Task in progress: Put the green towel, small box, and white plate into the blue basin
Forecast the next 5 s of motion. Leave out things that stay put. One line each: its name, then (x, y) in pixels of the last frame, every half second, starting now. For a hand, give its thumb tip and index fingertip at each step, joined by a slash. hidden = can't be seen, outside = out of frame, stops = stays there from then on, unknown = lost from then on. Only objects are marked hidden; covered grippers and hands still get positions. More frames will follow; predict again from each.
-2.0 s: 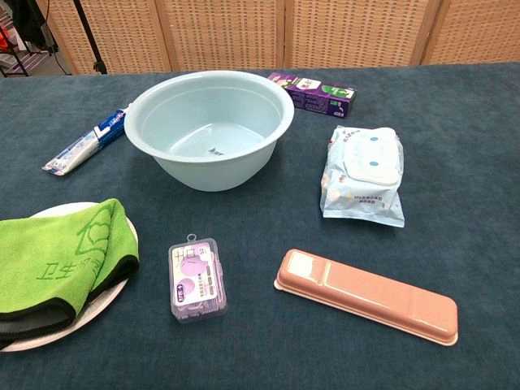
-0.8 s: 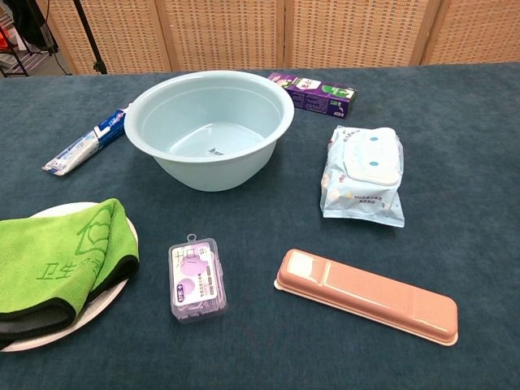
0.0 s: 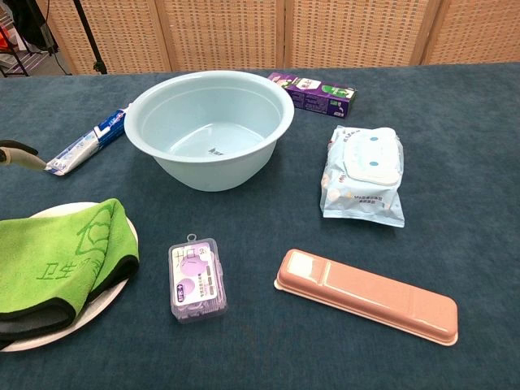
green towel: (58, 268) (58, 268) (60, 268) (63, 266) (67, 247) (62, 168) (90, 101) (128, 72) (173, 87) (212, 126) (220, 134)
five-fingered robot hand: (0, 256)/(47, 167) (0, 288)/(71, 201) (15, 304)/(90, 224) (33, 299)/(95, 233) (44, 259)/(75, 223) (41, 187)/(60, 146) (82, 120)/(98, 75) (126, 89)/(138, 46) (165, 101)/(175, 64) (195, 126)/(214, 67) (174, 135)/(197, 65)

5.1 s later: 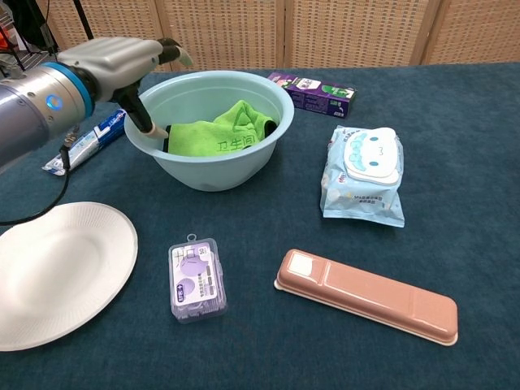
five-fingered robot hand: (167, 136)/(191, 65) (86, 98)/(116, 20) (25, 102)/(71, 20) outside outside outside outside outside outside outside outside

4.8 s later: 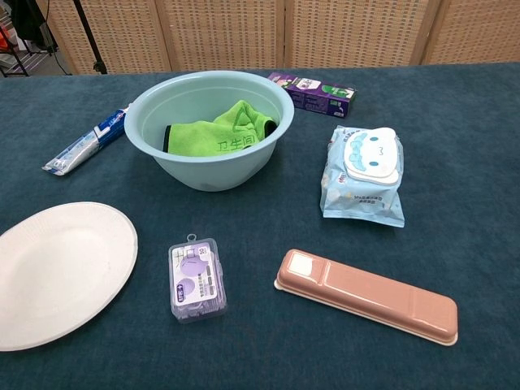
small gray-green box: hidden hidden (75, 74) (122, 73) (167, 75) (180, 126) (183, 136) stops
five-fingered robot hand: outside outside (63, 96)/(92, 55) (113, 96)/(136, 54) (161, 99)/(178, 54) (152, 114)/(175, 48) (123, 108)/(153, 32) (44, 146)/(89, 62) (5, 229)/(43, 143) (0, 274)/(10, 218) (0, 302)/(1, 264)

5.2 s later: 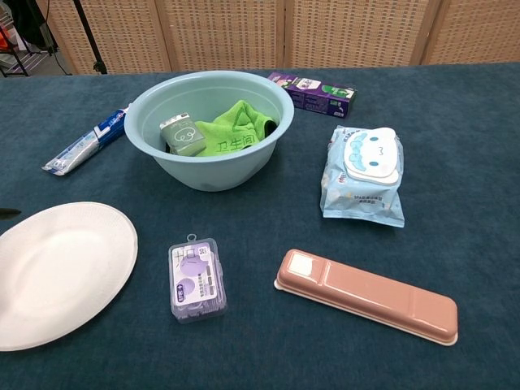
white paper plate: (50, 275) (50, 275) (50, 275) (50, 275) (51, 272) (53, 252) (56, 204) (66, 114) (112, 86) (153, 83) (182, 98)
five-fingered robot hand: (0, 313)/(0, 280) (0, 325)/(0, 299) (0, 325)/(0, 305) (0, 323)/(0, 304) (0, 314)/(0, 296) (0, 277)/(0, 257) (0, 215)/(0, 197) (6, 146)/(3, 131) (40, 127)/(25, 123) (95, 121)/(83, 115) (129, 127)/(120, 121)

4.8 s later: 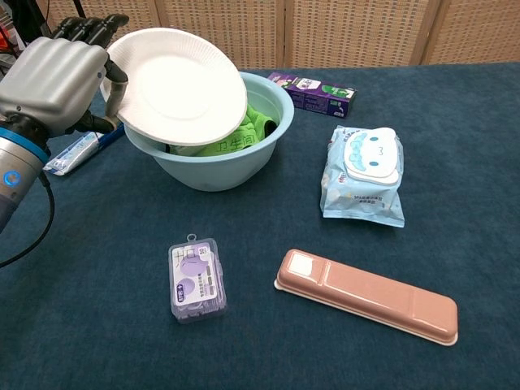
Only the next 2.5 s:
white paper plate: (174, 87) (193, 115) stops
five-fingered robot hand: (119, 121)/(110, 115) (143, 136)/(136, 129) (136, 133)/(141, 90) (127, 135)/(142, 38) (2, 158)/(16, 43) outside

